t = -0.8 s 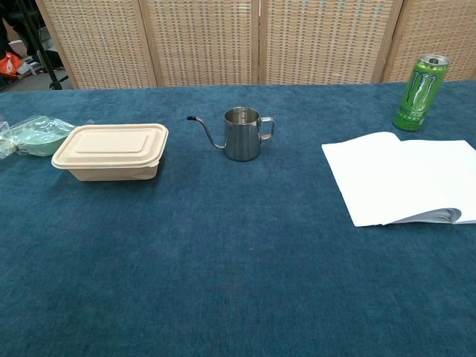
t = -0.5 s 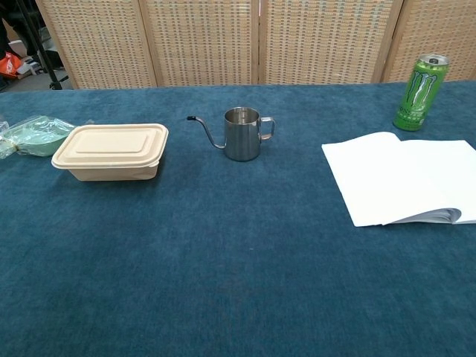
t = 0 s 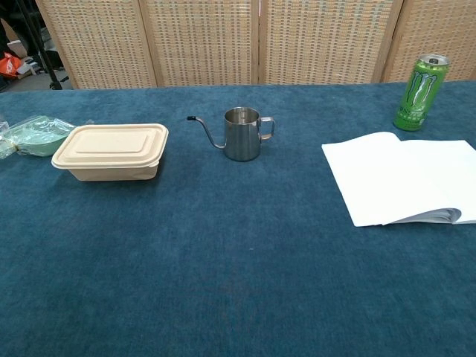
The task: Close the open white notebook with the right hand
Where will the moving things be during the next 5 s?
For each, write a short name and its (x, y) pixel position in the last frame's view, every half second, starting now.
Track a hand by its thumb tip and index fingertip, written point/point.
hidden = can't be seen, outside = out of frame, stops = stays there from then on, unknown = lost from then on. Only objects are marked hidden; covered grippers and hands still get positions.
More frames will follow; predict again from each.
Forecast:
white notebook with yellow stripe: (421, 178) (421, 178) (421, 178) (421, 178) (421, 178) (421, 178) (421, 178) (421, 178) (421, 169) (431, 159) (447, 151)
right robot hand: outside outside outside (465, 219)/(440, 120) (447, 222)/(422, 128) (421, 224)/(400, 137) (412, 223)/(393, 140) (409, 225)/(390, 144) (409, 207)/(395, 137) (421, 184)/(411, 125) (447, 159)/(444, 102)

